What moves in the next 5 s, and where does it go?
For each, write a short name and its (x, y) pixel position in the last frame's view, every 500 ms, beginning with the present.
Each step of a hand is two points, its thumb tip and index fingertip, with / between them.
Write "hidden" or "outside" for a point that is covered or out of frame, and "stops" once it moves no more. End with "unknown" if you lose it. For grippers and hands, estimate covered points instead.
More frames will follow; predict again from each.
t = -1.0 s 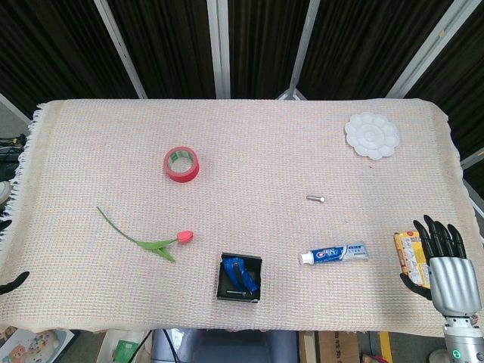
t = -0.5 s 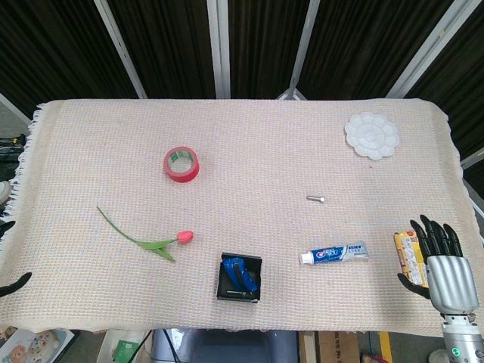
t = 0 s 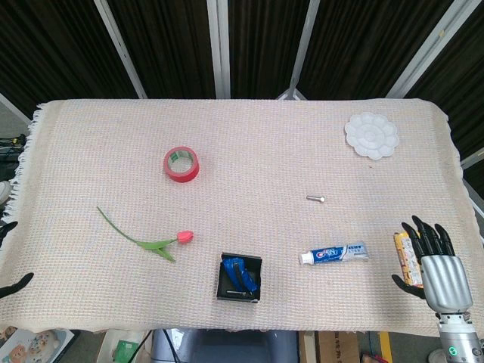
right robot hand: (393, 276)/(402, 224) (371, 253)/(371, 208) (330, 220)/(329, 193) (302, 199)/(302, 183) (304, 201)/(304, 189) (308, 203)/(309, 191) (310, 203)/(311, 192) (311, 202)/(312, 195) (311, 202)/(312, 198) stops

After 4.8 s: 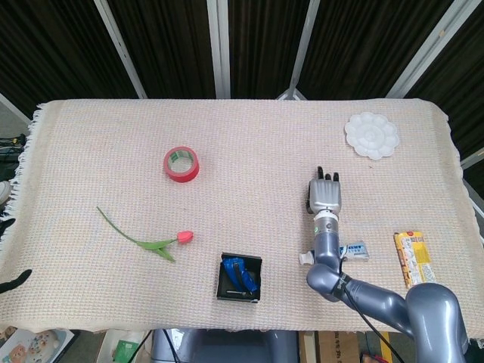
right robot hand: (308, 203)/(309, 199) (307, 199)/(309, 196) (304, 193)/(307, 188) (300, 185)/(303, 180) (298, 186)/(301, 182) (300, 190)/(302, 185) (302, 191)/(304, 184) (304, 192)/(306, 178) (325, 191)/(329, 165) (364, 212)/(368, 171) (379, 254)/(381, 208)

